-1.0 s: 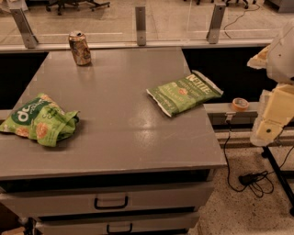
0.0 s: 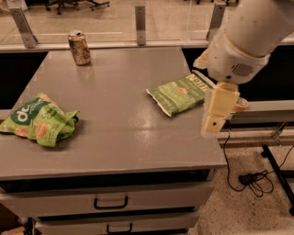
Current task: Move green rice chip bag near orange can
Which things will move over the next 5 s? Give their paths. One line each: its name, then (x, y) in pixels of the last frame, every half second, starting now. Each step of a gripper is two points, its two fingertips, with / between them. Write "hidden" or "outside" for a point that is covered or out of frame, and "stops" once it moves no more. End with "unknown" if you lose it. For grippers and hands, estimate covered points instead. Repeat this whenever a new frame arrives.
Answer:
green rice chip bag: (40, 121) (40, 121) (40, 121) (40, 121) (40, 121) (40, 121) (40, 121) (37, 119) (36, 117) (49, 107) (70, 86)
robot gripper: (209, 135)/(195, 65) (180, 135)/(166, 65) (151, 136)/(137, 64) (125, 135)/(113, 65) (105, 132)/(96, 68) (82, 135)/(78, 78) (59, 144)/(64, 91) (48, 141)/(55, 102) (46, 138)/(53, 110) (58, 123)/(62, 105) (73, 98)/(76, 85)

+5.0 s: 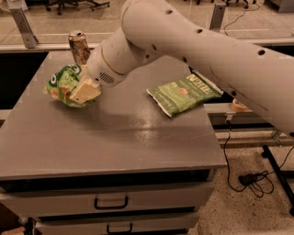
green rice chip bag: (70, 86) (82, 78) (94, 70) (102, 60) (113, 54) (114, 54) (114, 54) (115, 54) (114, 58) stops
robot gripper: (73, 98)/(76, 85) (84, 89)/(86, 78) (95, 81)/(96, 71) (103, 70)/(105, 61) (113, 62)/(114, 54) (114, 62)/(115, 54) (115, 61)/(115, 53) (114, 64)/(116, 51) (111, 75)/(119, 46) (117, 73)/(123, 42) (133, 65)/(137, 35)

